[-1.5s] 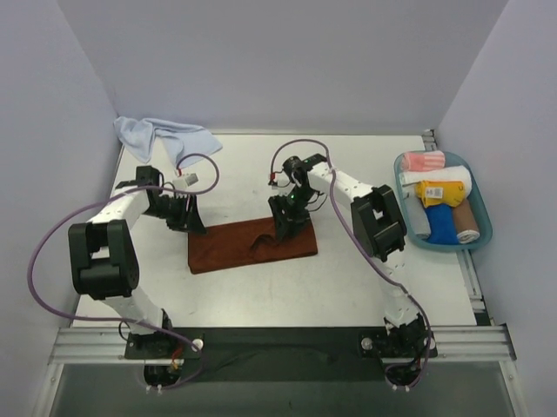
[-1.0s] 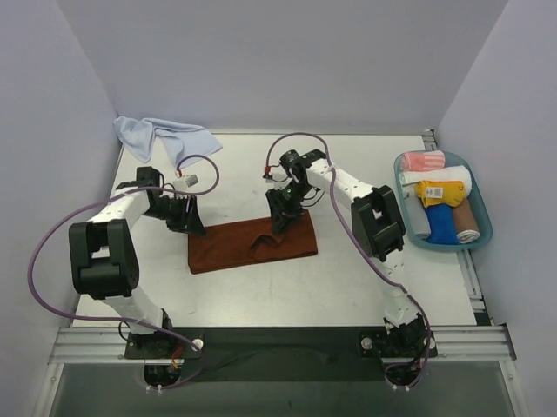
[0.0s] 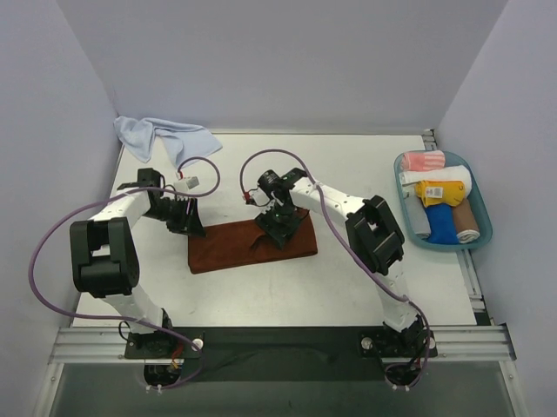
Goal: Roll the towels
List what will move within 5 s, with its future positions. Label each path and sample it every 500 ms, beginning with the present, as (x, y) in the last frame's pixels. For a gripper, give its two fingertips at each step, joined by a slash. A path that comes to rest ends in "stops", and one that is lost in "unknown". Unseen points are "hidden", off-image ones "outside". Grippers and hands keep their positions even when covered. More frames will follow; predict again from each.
robot's right gripper: (279, 248)/(288, 239) (274, 233)/(275, 231) (260, 218)/(262, 216) (285, 230)/(287, 229) (274, 236)/(276, 234) (255, 220)/(259, 217) (271, 220)/(276, 216) (275, 240)/(278, 238) (254, 227)/(258, 224) (248, 232)/(257, 226) (293, 216)/(303, 213)

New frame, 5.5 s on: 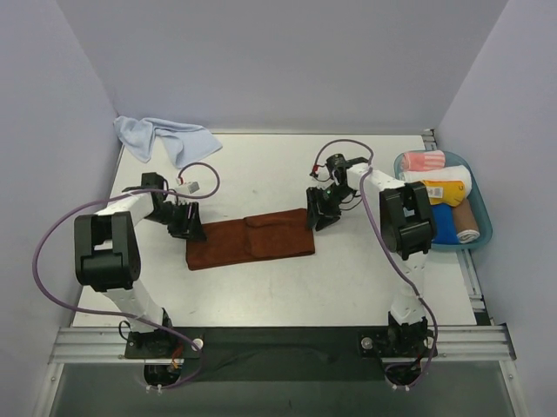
robot's left gripper: (198, 239)/(206, 239) (201, 241)/(208, 241) (214, 244)/(217, 244) (215, 244)/(219, 243) (215, 244)/(220, 243) (214, 245)/(219, 246) (217, 243)/(221, 244) (243, 196)/(251, 201) (228, 200)/(236, 204) (232, 237)/(241, 243) (235, 240)/(243, 246)
robot's right gripper: (306, 229)/(315, 230) (310, 230)/(312, 230) (295, 219)/(298, 219) (270, 224)/(273, 223) (256, 233)/(267, 232) (270, 192)/(281, 192) (278, 224)/(285, 224) (282, 265)/(291, 265) (293, 240)/(300, 240) (277, 263)/(285, 258) (278, 253)/(280, 252)

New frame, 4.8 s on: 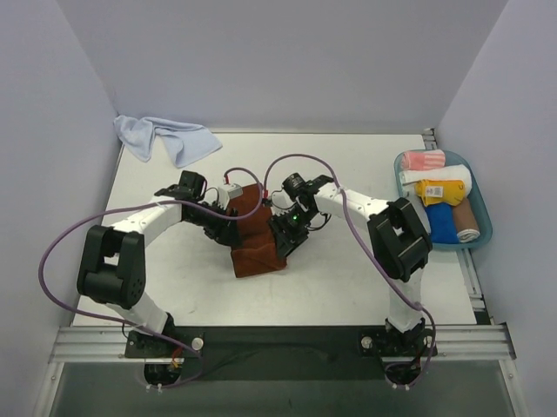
robot's left gripper: (234, 239)/(242, 245) (235, 242)/(242, 248) (234, 240)/(243, 252) (251, 255)/(253, 274) (252, 265)/(252, 267) (252, 264)/(252, 265) (252, 263)/(252, 264) (251, 264)/(251, 266) (250, 263)/(250, 265) (237, 248)/(238, 250) (201, 230)/(207, 239)
robot's right gripper: (278, 259)/(284, 256) (277, 242)/(279, 242) (276, 249)/(278, 249) (274, 253)/(276, 253) (284, 245)/(291, 245) (313, 223)/(323, 212) (291, 274)/(292, 254) (265, 269)/(263, 248) (269, 268)/(268, 255) (269, 267)/(269, 262) (268, 271)/(268, 269)

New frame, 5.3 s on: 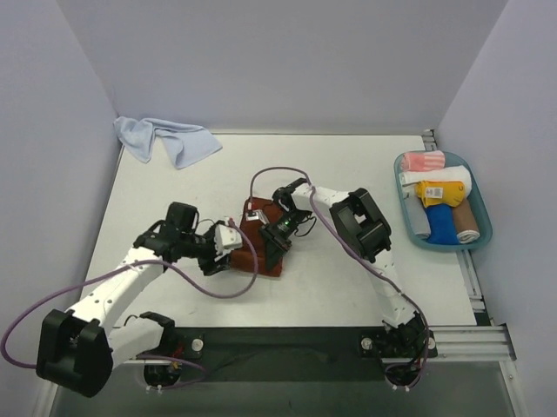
rust-brown towel: (260, 239) (262, 238) (263, 236) (262, 235) (262, 235) (262, 235) (256, 234) (245, 232) stops
robot's left gripper: (228, 246)/(232, 266) (255, 255)/(252, 272) (258, 266)/(257, 269) (260, 262)/(260, 264) (260, 258)/(261, 259) (260, 258)/(260, 258) (256, 256)/(256, 256) (227, 241)/(231, 241) (205, 220)/(214, 234) (233, 242)/(235, 263) (236, 256)/(236, 260)
robot's right gripper: (267, 270)/(268, 270) (267, 269)/(269, 269) (270, 264)/(273, 264) (307, 225)/(314, 220) (302, 253)/(307, 238) (274, 264)/(276, 239) (270, 260)/(270, 256) (256, 259)/(257, 254) stops

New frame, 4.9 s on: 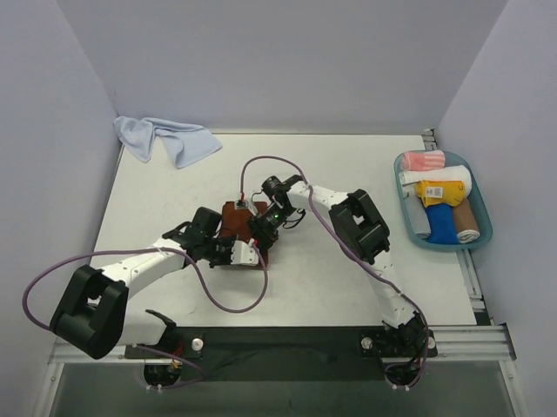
rust-brown towel: (245, 235) (245, 235) (245, 235) (245, 237) (245, 239) (245, 251) (249, 265) (253, 266) (254, 264) (255, 260) (255, 259)
robot's left gripper: (236, 256)/(236, 259) (239, 255)/(239, 259) (240, 252)/(241, 254) (242, 254)/(243, 255) (242, 256)/(242, 257) (224, 241)/(225, 246) (190, 238)/(196, 249) (236, 266)/(234, 289) (247, 272)/(246, 277) (250, 267)/(250, 273) (251, 263)/(252, 265)
robot's right gripper: (254, 259)/(255, 257) (284, 243)/(292, 238) (291, 242)/(297, 231) (262, 264)/(265, 242) (260, 256)/(260, 253) (260, 273)/(260, 269) (262, 280)/(263, 279) (262, 278)/(263, 279) (264, 274)/(265, 274) (281, 229)/(288, 224) (305, 237)/(311, 227)

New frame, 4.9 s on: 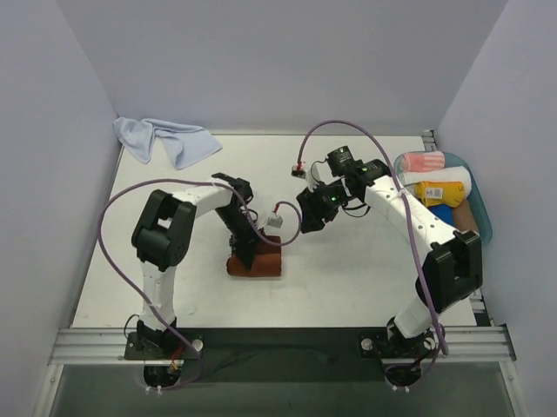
robot's left gripper: (251, 264)/(251, 267) (251, 261)/(252, 261) (251, 261)/(252, 261) (247, 258)/(249, 260) (209, 234)/(213, 240) (213, 248)/(217, 267) (244, 249)/(242, 273) (252, 264)/(252, 268) (256, 261)/(256, 264) (257, 254)/(257, 255) (257, 254)/(257, 254)
robot's right gripper: (302, 230)/(309, 221) (282, 257)/(288, 234) (265, 270)/(265, 252) (261, 263)/(261, 259) (258, 263)/(258, 260) (258, 264)/(258, 263) (262, 266)/(262, 266) (265, 263)/(267, 263) (293, 223)/(299, 218) (308, 239)/(316, 227) (276, 265)/(279, 240)

